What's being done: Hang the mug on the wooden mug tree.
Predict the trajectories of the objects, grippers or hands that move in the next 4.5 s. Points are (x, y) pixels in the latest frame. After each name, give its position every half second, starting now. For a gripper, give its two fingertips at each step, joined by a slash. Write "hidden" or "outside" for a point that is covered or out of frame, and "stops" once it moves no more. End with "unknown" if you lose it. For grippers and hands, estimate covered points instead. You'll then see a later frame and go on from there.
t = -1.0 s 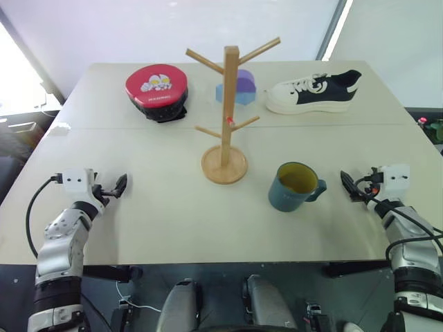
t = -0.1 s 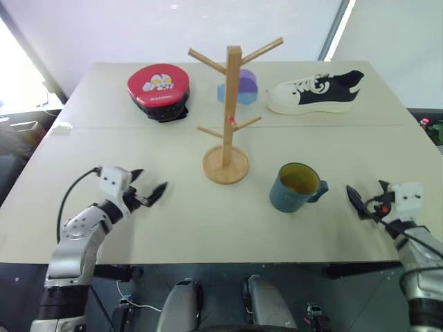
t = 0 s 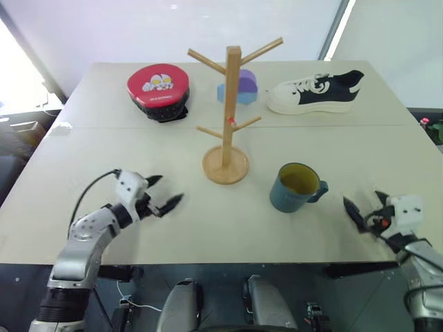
blue mug with yellow interior: (296, 187) (296, 187) (296, 187) (286, 189) (248, 185) (227, 158) (215, 145) (214, 142) (214, 144) (227, 146)
left gripper: (163, 176)/(184, 194) (215, 186)/(229, 216) (219, 189)/(234, 220) (211, 185)/(227, 214) (191, 176)/(208, 202) (169, 150)/(190, 173) (163, 141)/(182, 164) (168, 133)/(188, 160) (169, 133)/(189, 160) (150, 140)/(172, 158)
right gripper: (343, 196)/(375, 191) (315, 201)/(345, 190) (311, 195)/(338, 182) (301, 186)/(307, 181) (266, 170)/(270, 165) (249, 139)/(254, 134) (237, 127)/(241, 122) (234, 127)/(238, 122) (230, 134)/(237, 127) (264, 135)/(284, 115)

